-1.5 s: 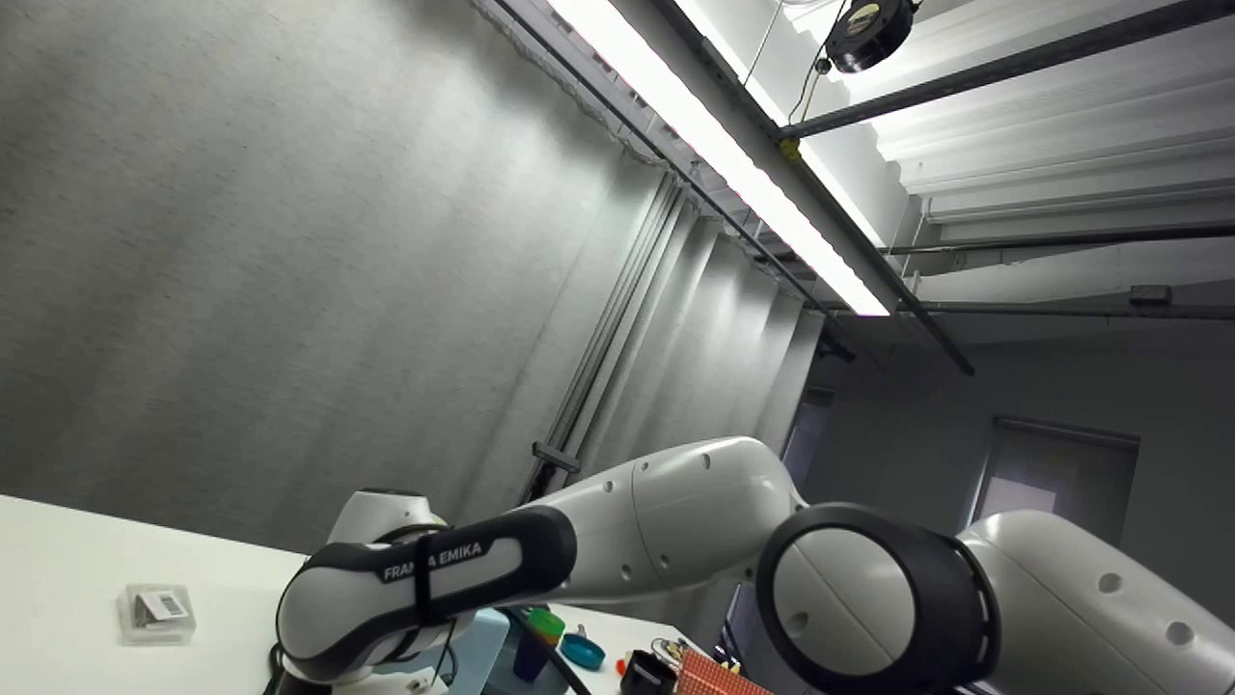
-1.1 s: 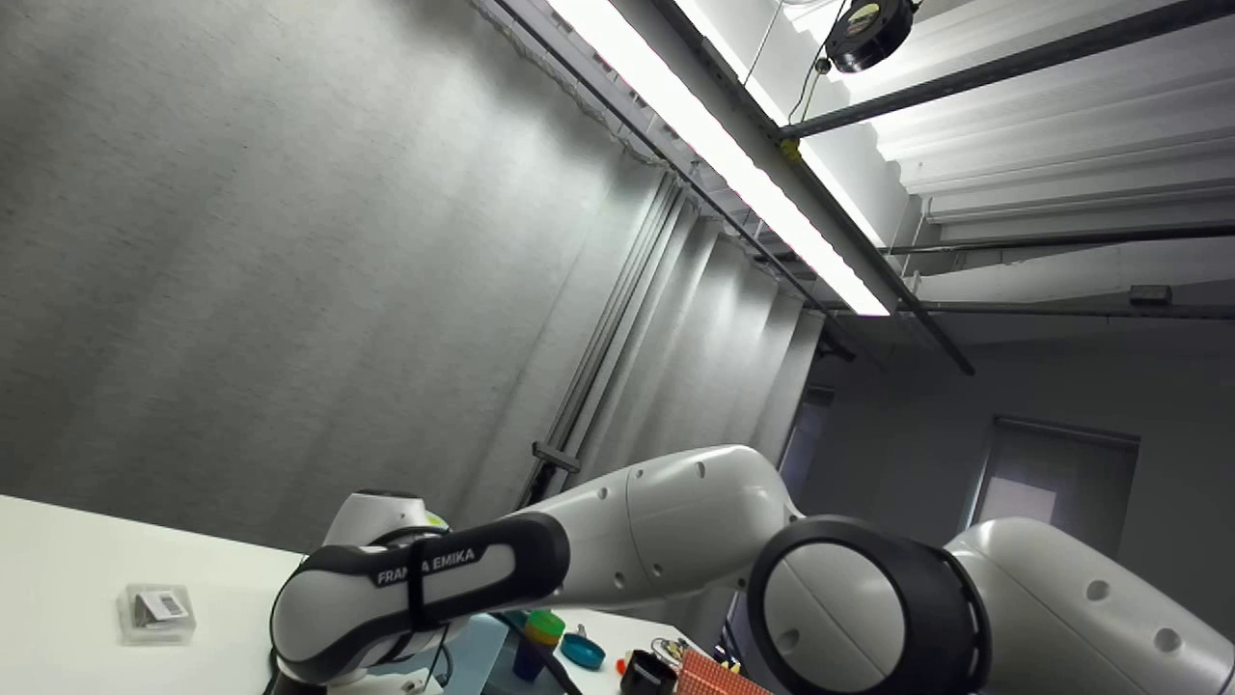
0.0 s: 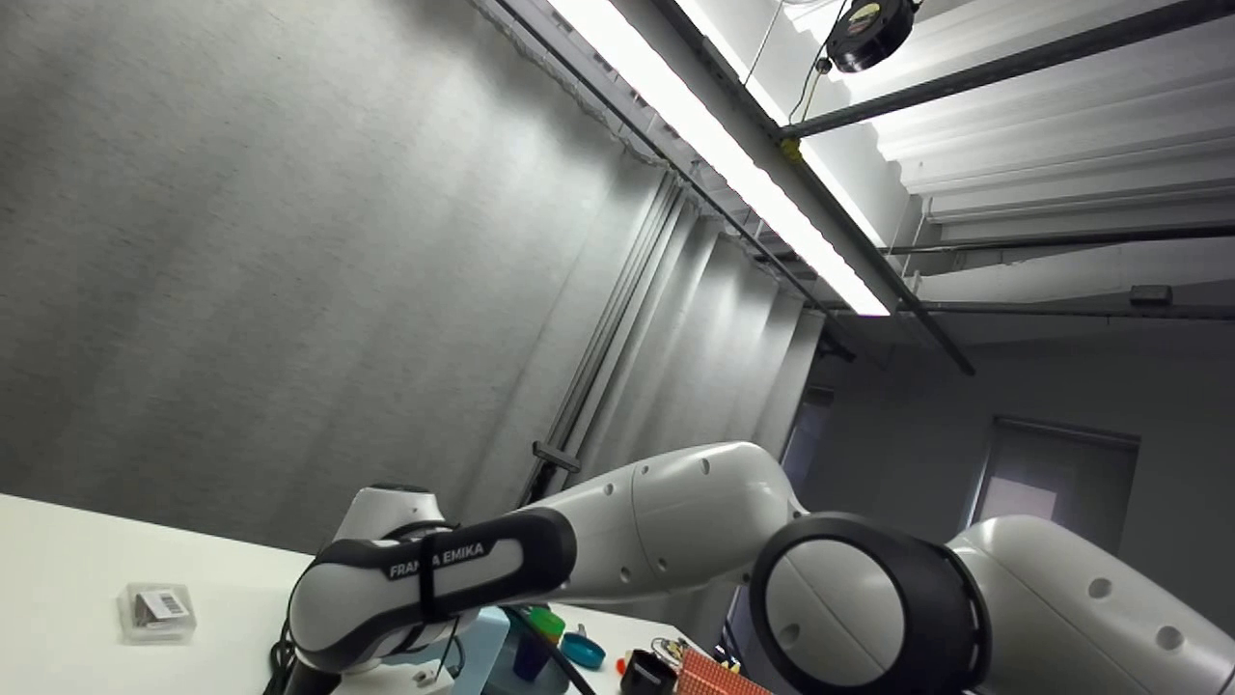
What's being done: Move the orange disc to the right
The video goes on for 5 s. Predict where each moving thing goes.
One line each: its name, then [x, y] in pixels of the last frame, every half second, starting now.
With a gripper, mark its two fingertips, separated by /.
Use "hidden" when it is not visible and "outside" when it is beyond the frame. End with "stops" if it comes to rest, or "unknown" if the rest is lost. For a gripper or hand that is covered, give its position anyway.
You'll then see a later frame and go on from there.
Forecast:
orange disc: hidden hidden hidden hidden hidden [515, 693] [519, 693] [517, 693] [536, 689] [598, 674] [635, 666]
gripper: outside outside outside outside outside outside outside outside outside/[507, 693] [626, 680]/[585, 660] [661, 679]/[623, 652]

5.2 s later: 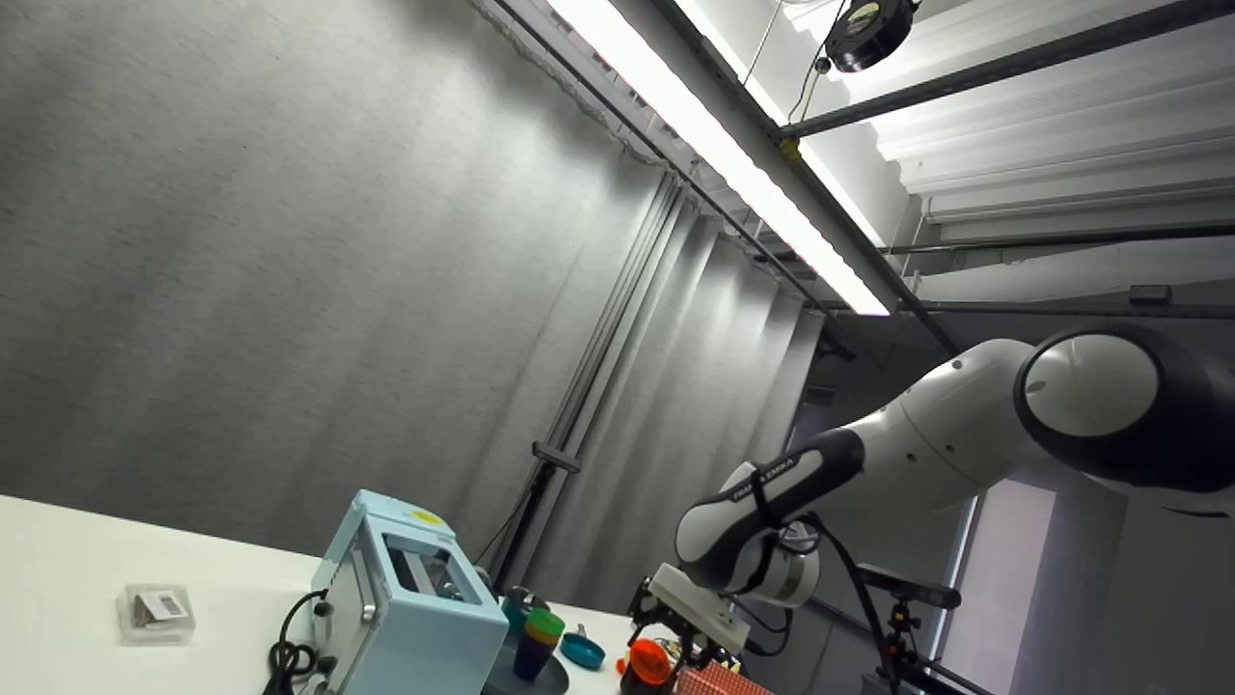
orange disc: [650, 662] [682, 662] [689, 666] [681, 660] [683, 662] [697, 689] hidden hidden hidden hidden hidden
gripper: [669, 674]/[632, 646] [700, 678]/[666, 648] [706, 683]/[673, 651] [697, 676]/[666, 643] [696, 677]/[666, 643] outside/[686, 679] outside outside outside outside outside

